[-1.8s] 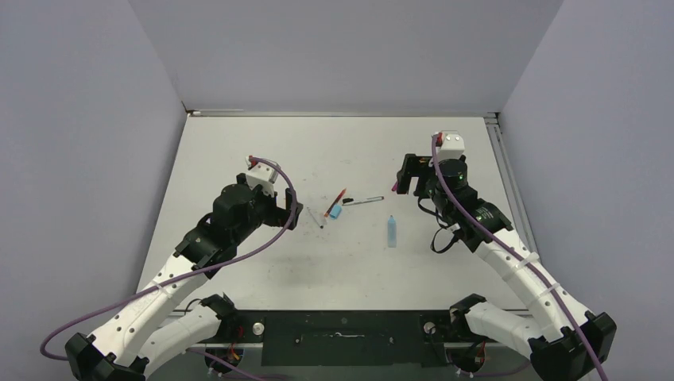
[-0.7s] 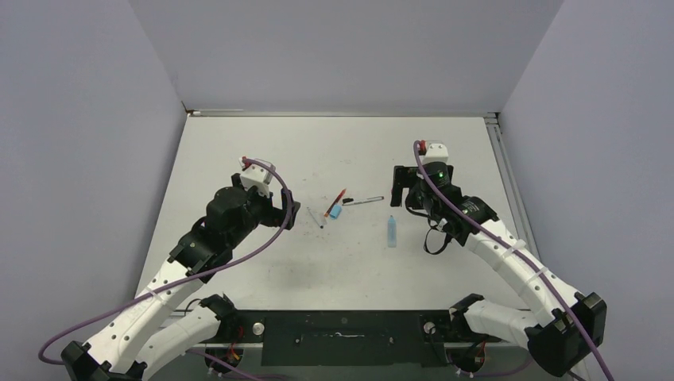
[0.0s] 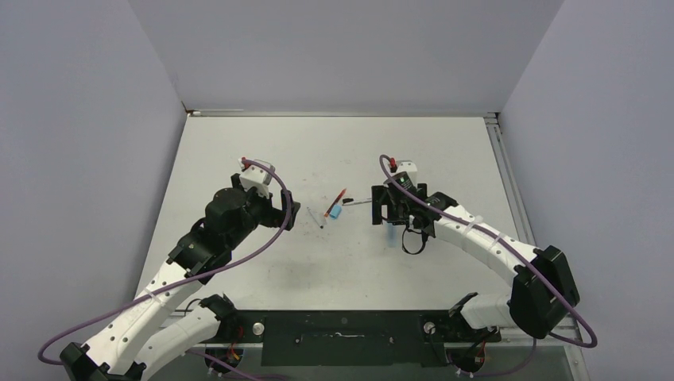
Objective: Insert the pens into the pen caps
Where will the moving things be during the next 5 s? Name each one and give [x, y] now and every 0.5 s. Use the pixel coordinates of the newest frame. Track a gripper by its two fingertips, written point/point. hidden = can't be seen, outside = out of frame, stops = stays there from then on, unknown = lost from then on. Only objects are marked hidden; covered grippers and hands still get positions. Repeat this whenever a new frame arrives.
light blue highlighter pen: [392, 232] [392, 232] [392, 232] [392, 232] [392, 232] [394, 222] [370, 214] [344, 208] [326, 207] [318, 208] [315, 208]
robot's left gripper: [267, 192]/[299, 203] [268, 192]/[300, 204] [269, 193]/[301, 204] [269, 193]/[301, 205] [269, 194]/[301, 205] [274, 201]/[306, 212] [293, 220]/[319, 227] [311, 225]/[332, 230] [318, 222]/[334, 225] [321, 219]/[332, 220] [324, 218]/[328, 218]
robot's right gripper: [376, 216]/[409, 214] [374, 220]/[405, 220] [380, 220]/[405, 222] [385, 222]/[401, 224] [388, 222]/[395, 223] [390, 213]/[398, 214] [368, 198]/[376, 198] [338, 195]/[346, 195] [319, 198]/[327, 197] [310, 197]/[318, 197] [307, 199]/[316, 198]

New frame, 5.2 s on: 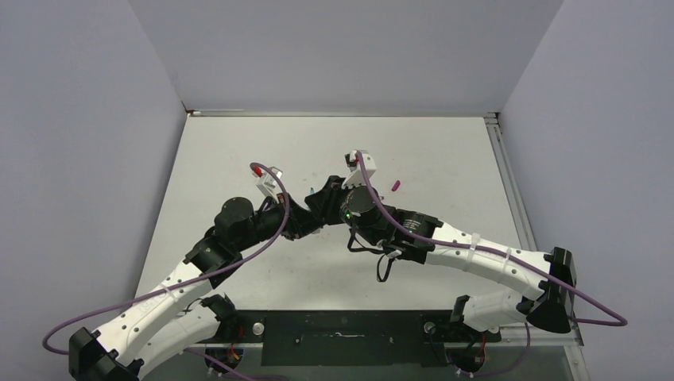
light blue highlighter pen: [314, 208] [310, 208] [309, 223] [296, 233] [289, 242] stops
robot's left gripper: [324, 218]/[326, 218] [321, 217]/[323, 218] [318, 234]/[320, 236] [304, 242]/[306, 246] [298, 250]/[300, 254] stops
robot's right gripper: [308, 199]/[316, 198] [308, 199]/[326, 197] [340, 187]/[363, 182] [347, 200]/[369, 196] [336, 215]/[356, 213] [329, 205]/[346, 207] [330, 206]/[345, 208] [331, 207]/[345, 209] [332, 208]/[346, 209] [335, 212]/[348, 212] [337, 213]/[350, 212]

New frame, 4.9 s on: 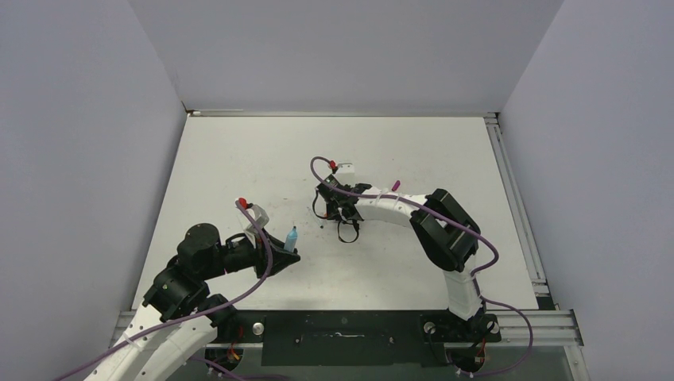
light blue highlighter pen: [290, 244] [290, 244] [290, 244] [289, 238] [289, 231] [289, 225] stops
light blue highlighter cap: hidden hidden hidden hidden hidden [307, 175] [297, 181] [287, 187] [283, 193] [282, 199] [281, 205]
robot's left gripper: [298, 251]/[300, 255] [298, 251]/[300, 255] [298, 251]/[300, 255] [299, 247]/[301, 251] [300, 237]/[303, 240] [299, 232]/[301, 235] stops
robot's right gripper: [336, 213]/[350, 212] [336, 211]/[349, 210] [338, 211]/[346, 210] [343, 201]/[352, 199] [323, 191]/[333, 189] [301, 176]/[312, 174] [283, 179]/[294, 176] [276, 190]/[287, 187] [277, 194]/[288, 191] [274, 203]/[285, 199] [274, 208]/[285, 204]

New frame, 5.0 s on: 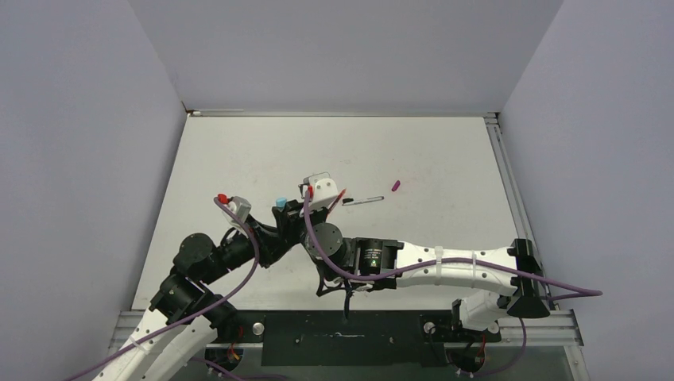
light blue highlighter pen: [283, 225] [285, 225] [288, 224] [289, 221] [292, 229] [294, 240] [294, 244] stops
light blue highlighter cap: [281, 205] [284, 205] [287, 205] [287, 202] [291, 210] [294, 224] stops
robot's left gripper: [296, 232]/[299, 235] [297, 232]/[300, 235] [300, 231]/[302, 233] [300, 225]/[302, 228] [304, 232]/[306, 237] [308, 248]/[308, 254] [309, 252]/[309, 258] stops
robot's right gripper: [275, 208]/[286, 204] [277, 209]/[288, 205] [280, 208]/[291, 205] [273, 221]/[297, 210] [300, 214]/[323, 198] [301, 213]/[314, 194] [296, 223]/[300, 203] [280, 237]/[283, 219] [280, 230]/[282, 221] stops

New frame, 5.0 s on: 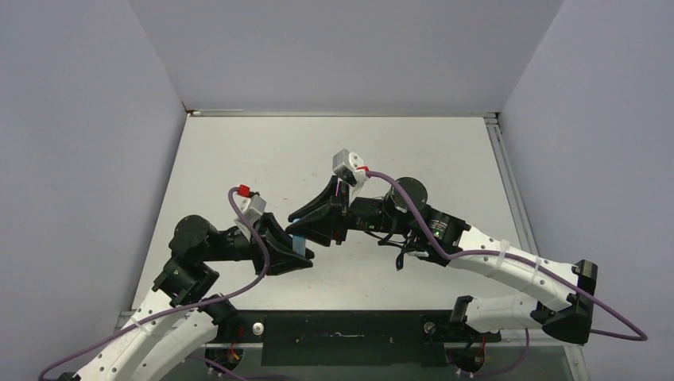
light blue highlighter pen: [298, 244] [302, 243] [300, 241] [300, 237] [299, 231] [291, 217] [283, 208] hidden [250, 207] [251, 210] [252, 213]
light blue highlighter cap: [298, 226] [302, 225] [301, 223] [301, 220] [301, 215] [293, 202] [284, 195] hidden hidden hidden hidden
robot's left gripper: [314, 253]/[313, 259] [316, 254]/[315, 259] [315, 252]/[314, 257] [312, 254]/[312, 259] [312, 243]/[312, 248] [297, 227]/[301, 228] [277, 217]/[282, 218] [252, 204]/[257, 204] [249, 210]/[254, 209] [248, 214]/[253, 213] [248, 219]/[256, 218]
robot's right gripper: [285, 231]/[286, 221] [289, 230]/[291, 221] [290, 225]/[292, 216] [290, 226]/[293, 218] [296, 227]/[310, 203] [328, 186]/[356, 171] [329, 205]/[360, 192] [328, 224]/[357, 209] [329, 236]/[355, 221] stops

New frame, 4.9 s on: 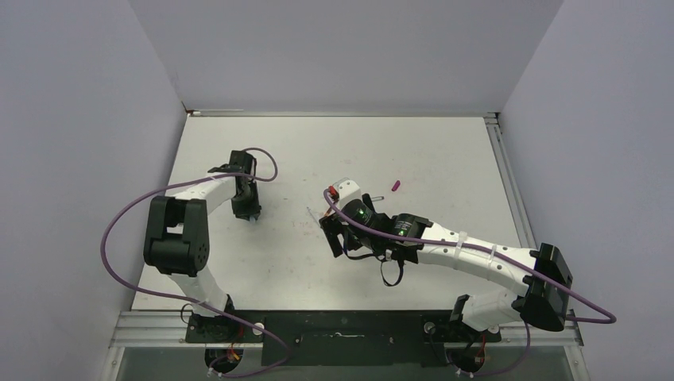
thin white pen: [315, 218] [315, 218] [315, 218] [315, 218] [315, 218] [315, 218] [315, 218] [315, 218] [317, 212] [322, 197] [321, 187]
robot's left gripper: [249, 219]/[255, 218] [246, 219]/[258, 217] [243, 204]/[259, 201] [249, 204]/[267, 202] [252, 211]/[269, 210] [247, 211]/[265, 210] [247, 211]/[265, 210] [247, 211]/[265, 210] [253, 211]/[271, 211] [282, 213]/[295, 215] [303, 205]/[310, 207]
robot's right gripper: [331, 240]/[357, 224] [331, 241]/[358, 225] [329, 232]/[356, 215] [319, 220]/[340, 204] [307, 214]/[321, 204] [307, 213]/[315, 207] [310, 215]/[316, 211] [310, 215]/[314, 213] [310, 210]/[314, 208] [321, 187]/[325, 186] [320, 175]/[323, 175]

